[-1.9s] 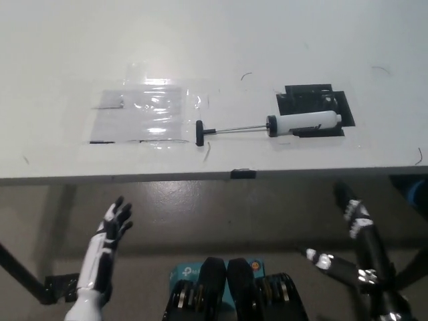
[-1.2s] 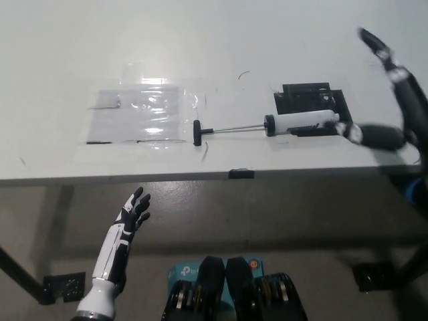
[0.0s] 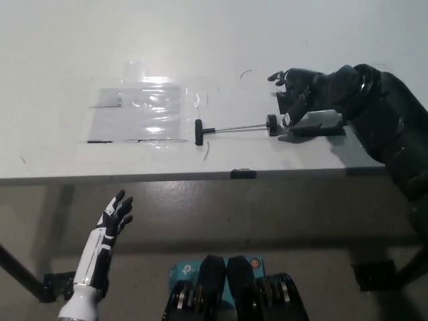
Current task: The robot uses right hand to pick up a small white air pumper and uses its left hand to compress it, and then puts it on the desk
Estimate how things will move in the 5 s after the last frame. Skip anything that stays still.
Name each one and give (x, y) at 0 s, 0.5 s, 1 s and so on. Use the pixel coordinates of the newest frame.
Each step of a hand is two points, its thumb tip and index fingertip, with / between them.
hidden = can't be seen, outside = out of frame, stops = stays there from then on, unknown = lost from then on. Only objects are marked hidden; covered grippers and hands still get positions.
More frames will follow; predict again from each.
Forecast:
small white air pump with black T-handle: (277, 124) (277, 124) (277, 124) (277, 122) (279, 111) (282, 100) (286, 91) (254, 96) (226, 138) (222, 169) (220, 179)
left robot hand: (112, 219)/(122, 191) (109, 219)/(119, 191) (100, 221)/(112, 194) (93, 223)/(106, 197) (81, 221)/(96, 194) (70, 220)/(86, 192) (66, 219)/(82, 189) (60, 217)/(76, 187) (57, 188)/(75, 152) (48, 154)/(68, 110) (55, 150)/(79, 94)
right robot hand: (282, 128)/(269, 79) (280, 146)/(270, 96) (286, 152)/(267, 102) (284, 142)/(271, 100) (285, 124)/(278, 94) (287, 116)/(282, 84) (292, 109)/(288, 82) (262, 112)/(251, 82) (236, 156)/(217, 121) (239, 185)/(211, 150) (239, 194)/(209, 157)

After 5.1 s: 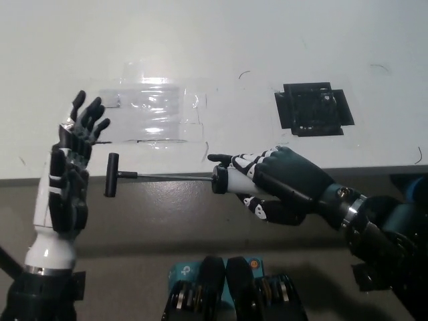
small white air pump with black T-handle: (220, 180) (218, 179) (219, 178) (218, 178) (219, 180) (218, 185) (215, 195) (213, 203) (224, 195) (252, 158) (289, 98)
left robot hand: (58, 151)/(82, 92) (80, 157)/(103, 98) (80, 151)/(103, 97) (55, 148)/(75, 95) (71, 149)/(92, 100) (101, 157)/(123, 107) (127, 157)/(142, 114) (148, 149)/(153, 117) (132, 147)/(135, 118) (84, 168)/(90, 138) (49, 217)/(58, 184)
right robot hand: (238, 195)/(209, 157) (236, 193)/(207, 157) (237, 193)/(208, 159) (237, 192)/(207, 159) (237, 194)/(207, 160) (230, 198)/(200, 163) (214, 208)/(183, 176) (205, 215)/(176, 188) (216, 207)/(186, 178) (247, 173)/(218, 137) (288, 112)/(264, 79)

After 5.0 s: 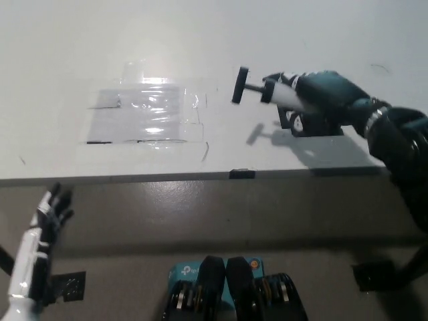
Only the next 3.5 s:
small white air pump with black T-handle: (289, 98) (267, 94) (279, 110) (279, 110) (281, 111) (274, 110) (277, 111) (279, 111)
left robot hand: (49, 217)/(58, 184) (90, 263)/(104, 219) (83, 263)/(96, 219) (81, 261)/(94, 217) (84, 250)/(96, 207) (89, 222)/(102, 181) (87, 223)/(102, 189) (83, 216)/(97, 184)
right robot hand: (288, 112)/(264, 79) (259, 105)/(250, 77) (279, 136)/(265, 98) (274, 124)/(259, 66) (281, 98)/(282, 1) (284, 219)/(321, 136) (271, 236)/(309, 163) (260, 240)/(297, 172)

